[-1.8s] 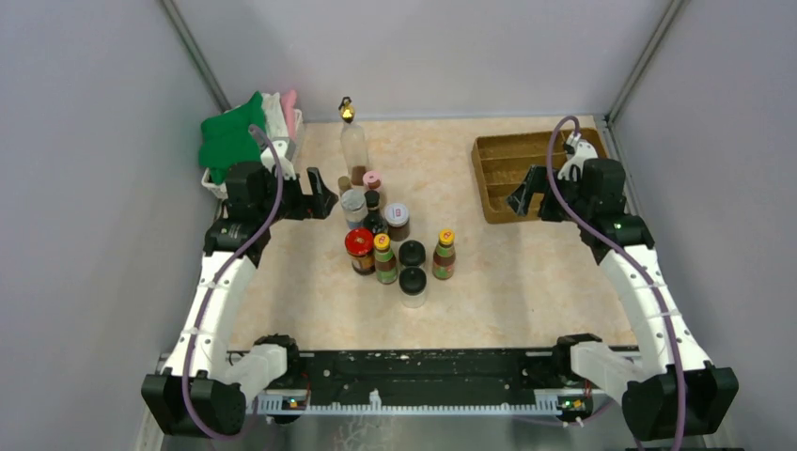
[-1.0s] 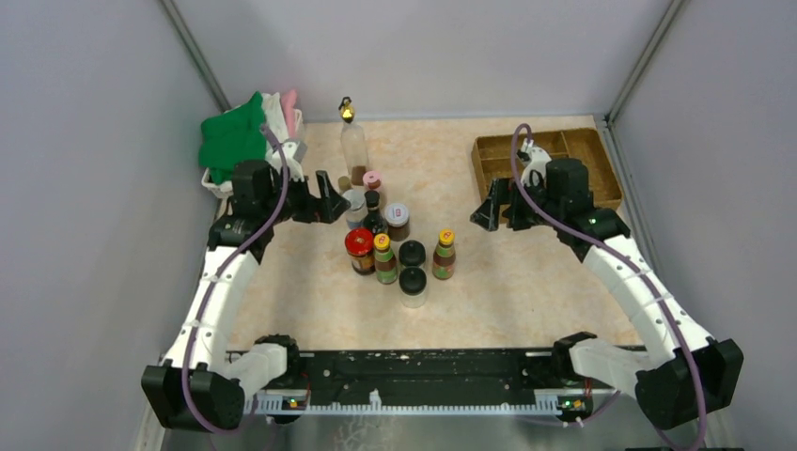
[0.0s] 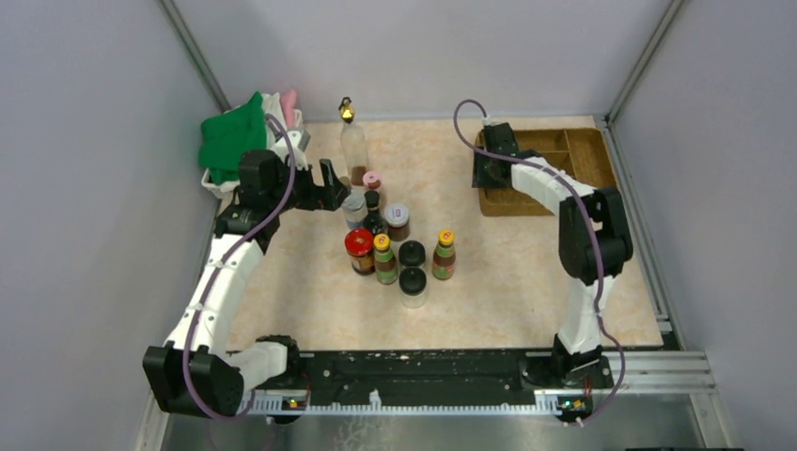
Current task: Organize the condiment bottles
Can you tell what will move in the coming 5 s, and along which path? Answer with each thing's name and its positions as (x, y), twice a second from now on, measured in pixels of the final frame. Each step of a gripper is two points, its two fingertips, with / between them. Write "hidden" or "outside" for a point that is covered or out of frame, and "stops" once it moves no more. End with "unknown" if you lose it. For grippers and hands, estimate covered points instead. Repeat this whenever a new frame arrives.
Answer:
brown wicker divided tray: (547, 172) (536, 168) (504, 161) (497, 161) (498, 166) stops
robot's left gripper: (318, 187)/(349, 190) (318, 186)/(349, 190) (317, 186)/(348, 190) (317, 186)/(348, 190) (317, 185)/(347, 190) (316, 186)/(347, 190) (306, 168)/(337, 166) (320, 149)/(349, 147) (315, 164)/(347, 163) (321, 183)/(353, 183) (321, 185)/(353, 185)
robot's right gripper: (477, 184)/(490, 184) (475, 181)/(476, 181) (440, 178)/(441, 178) (437, 184)/(437, 184) (447, 199)/(448, 199) (444, 201)/(466, 193) (484, 174)/(509, 174) (500, 186)/(524, 189) (466, 208)/(490, 207) (481, 226)/(509, 225) (457, 258)/(484, 252)

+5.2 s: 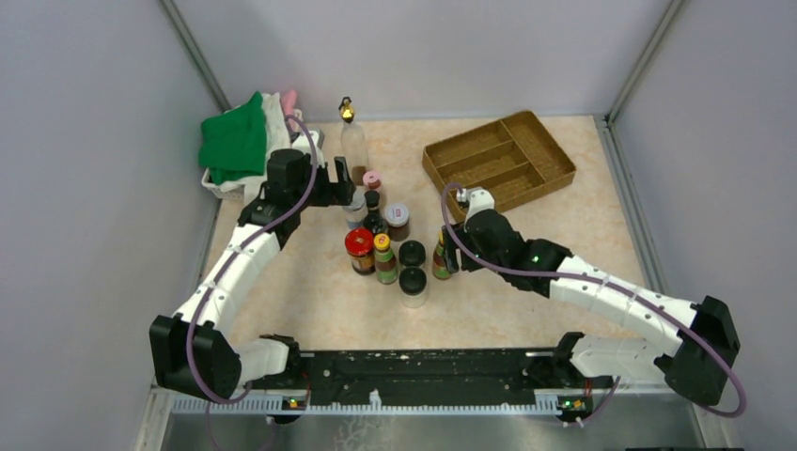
yellow-capped sauce bottle: (443, 254) (443, 253) (449, 231) (486, 139) (510, 117) (521, 113) stops
robot's left gripper: (322, 186)/(354, 186) (322, 186)/(354, 187) (321, 186)/(354, 187) (322, 182)/(355, 184) (333, 187)/(364, 191) (341, 191)/(372, 196) (344, 194)/(375, 199) (348, 196)/(378, 202) (348, 196)/(378, 202) (348, 194)/(367, 196) (336, 207)/(368, 212)
robot's right gripper: (443, 255)/(469, 246) (432, 247)/(451, 239) (439, 234)/(453, 229) (490, 107)/(506, 108) (510, 101)/(524, 103) (519, 96)/(533, 99) (534, 93)/(548, 96) (526, 104)/(538, 107) (516, 99)/(547, 105) (533, 96)/(572, 107) (431, 201)/(464, 186)

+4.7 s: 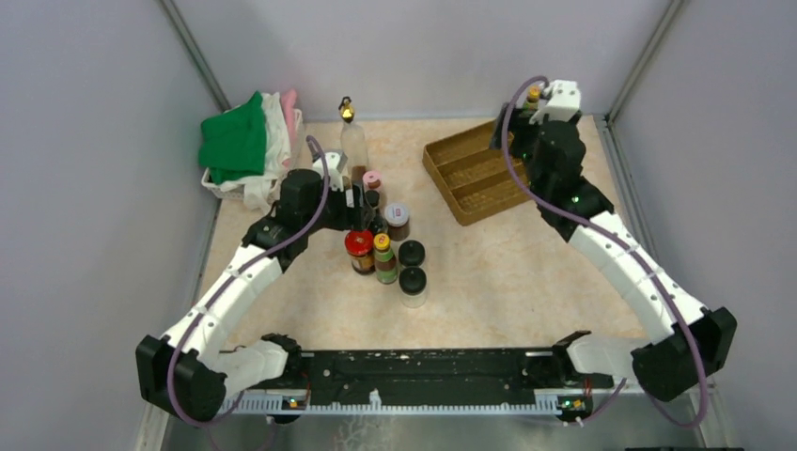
yellow-capped sauce bottle: (385, 259) (385, 259) (385, 259) (385, 259) (385, 259) (383, 260) (385, 252) (419, 212) (499, 148) (524, 127) (535, 125)
robot's left gripper: (345, 208)/(373, 212) (321, 209)/(356, 209) (303, 207)/(336, 203) (307, 209)/(339, 207) stops
robot's right gripper: (497, 120)/(539, 123) (397, 253)/(423, 229) (375, 270)/(394, 247) (366, 250)/(382, 234) (365, 247)/(377, 234) (365, 245)/(374, 236) (368, 243)/(376, 234) (386, 162)/(397, 154) (490, 99)/(504, 97) (529, 98)/(541, 99) (540, 91)/(552, 92)

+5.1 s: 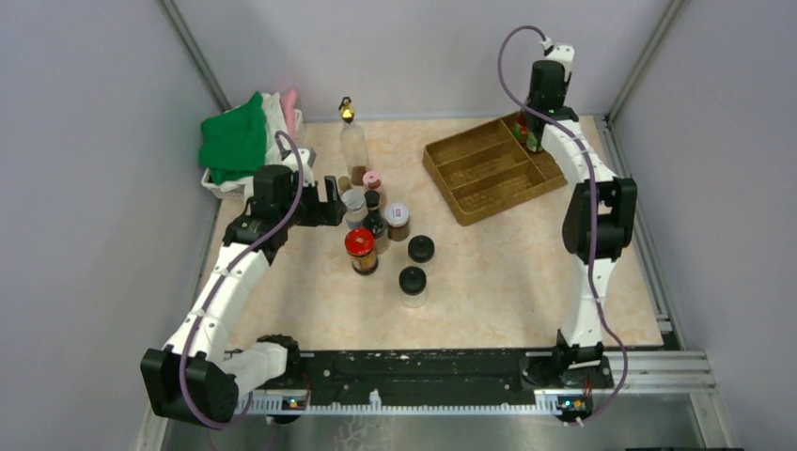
robot's left gripper: (313, 206)/(345, 208) (313, 206)/(345, 208) (314, 207)/(345, 209) (314, 207)/(346, 209) (314, 206)/(345, 208) (311, 205)/(343, 208) (302, 202)/(337, 203) (276, 207)/(309, 200) (281, 207)/(313, 200) stops
robot's right gripper: (543, 95)/(555, 97) (542, 106)/(553, 108) (543, 102)/(554, 104) (539, 100)/(566, 106) (556, 97)/(592, 110) (563, 88)/(601, 105) (476, 122)/(513, 121) (380, 179)/(404, 159) (346, 219)/(363, 194) (339, 221)/(356, 198) (342, 215)/(353, 202)

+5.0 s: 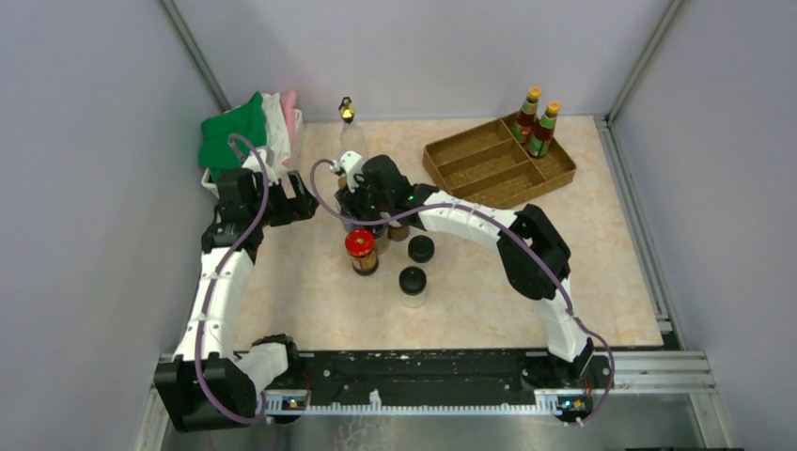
silver-lidded jar with blue label: (354, 213) (360, 187) hidden hidden hidden hidden hidden hidden hidden (559, 156) (559, 156)
robot's left gripper: (285, 207)/(316, 201) (285, 207)/(316, 201) (285, 207)/(316, 201) (290, 205)/(320, 200) (292, 205)/(321, 200) (292, 205)/(321, 200) (292, 205)/(321, 200) (292, 205)/(321, 200) (291, 204)/(320, 199) (290, 199)/(320, 193) (293, 190)/(322, 184)
robot's right gripper: (342, 215)/(353, 202) (348, 207)/(361, 192) (400, 123)/(422, 109) (544, 132)/(567, 133) (557, 135)/(578, 139) (556, 128)/(576, 134) (554, 132)/(573, 139) (549, 145)/(578, 155) (528, 138)/(560, 145) (470, 201)/(496, 200) (457, 196)/(481, 196)

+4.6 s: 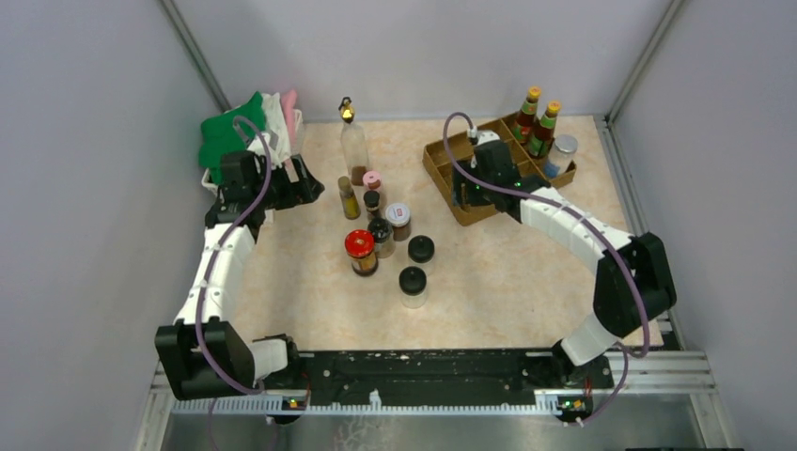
brown wicker divided tray: (498, 168) (499, 169) (499, 169) (505, 181) (511, 193) (512, 194) (512, 194) (508, 189) (502, 183) (490, 177) (478, 177)
yellow-capped sauce bottle: (527, 116) (526, 116) (526, 116) (529, 126) (534, 136) (534, 137) (534, 137) (523, 130) (507, 122) (486, 116) (464, 118)
yellow-capped sauce bottle: (543, 131) (543, 131) (543, 131) (549, 141) (555, 151) (555, 152) (555, 152) (545, 141) (531, 129) (509, 120) (489, 118)
silver-lidded jar with blue label: (559, 156) (559, 156) (559, 157) (567, 167) (575, 177) (575, 178) (575, 178) (569, 164) (559, 150) (541, 137) (521, 131)
robot's right gripper: (453, 195)/(479, 193) (457, 199)/(479, 198) (454, 210)/(456, 210) (467, 240)/(488, 237) (486, 210)/(519, 220) (501, 225)/(526, 246) (510, 233)/(523, 246) (526, 239)/(526, 240) (533, 226)/(533, 226) (528, 215)/(529, 215) (523, 208)/(524, 208)

